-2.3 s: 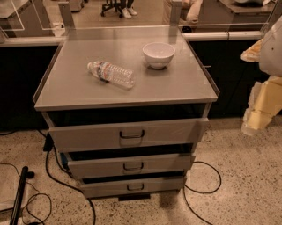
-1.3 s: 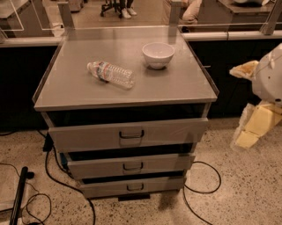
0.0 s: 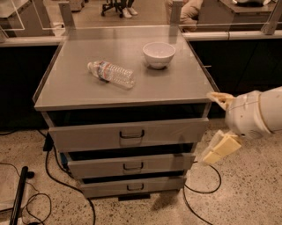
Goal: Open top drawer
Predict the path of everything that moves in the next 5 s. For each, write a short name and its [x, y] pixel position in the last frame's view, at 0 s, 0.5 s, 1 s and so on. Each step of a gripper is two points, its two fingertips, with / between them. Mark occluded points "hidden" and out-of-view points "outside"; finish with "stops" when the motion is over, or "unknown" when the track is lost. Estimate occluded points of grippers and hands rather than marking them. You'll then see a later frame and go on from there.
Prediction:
grey drawer with black handle: [128, 132] [128, 132] [128, 132] [128, 132] [128, 132] [128, 132] [128, 132] [128, 132] [128, 132] [128, 133] [127, 138]
white gripper with yellow fingers: [208, 95]/[202, 163] [199, 104]/[191, 166] [187, 113]/[178, 168] [177, 116]/[167, 168] [176, 116]/[165, 167] [172, 116]/[161, 165] [168, 116]/[157, 163] [166, 116]/[154, 157] [163, 116]/[152, 151] [160, 117]/[151, 143] [156, 125]/[154, 134]

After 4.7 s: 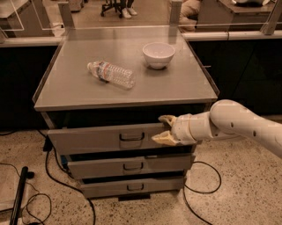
grey drawer with black handle: [128, 134] [127, 139] [127, 141] [127, 146] [127, 147] [127, 146] [127, 146] [127, 147] [126, 151] [126, 153] [126, 153]
white gripper with yellow fingers: [159, 118]/[152, 138] [156, 126]/[154, 135] [156, 129]/[154, 138] [157, 135]/[156, 145] [157, 135]/[156, 145] [159, 131]/[155, 149] [165, 121]/[155, 161] [164, 132]/[158, 156] [167, 140]/[164, 156] [169, 146]/[167, 156] [169, 145]/[167, 156]

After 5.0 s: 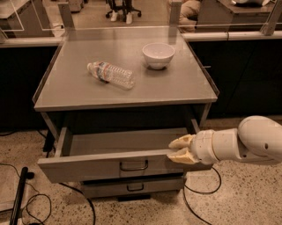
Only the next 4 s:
grey drawer with black handle: [126, 153] [126, 153] [126, 153] [126, 155] [126, 163] [126, 166] stops
white gripper with yellow fingers: [169, 145]/[167, 156] [170, 143]/[167, 160] [171, 141]/[166, 163] [175, 145]/[170, 168] [182, 162]/[181, 174] [186, 168]/[183, 180] [187, 170]/[184, 182] [191, 164]/[185, 188] [204, 145]/[189, 208]

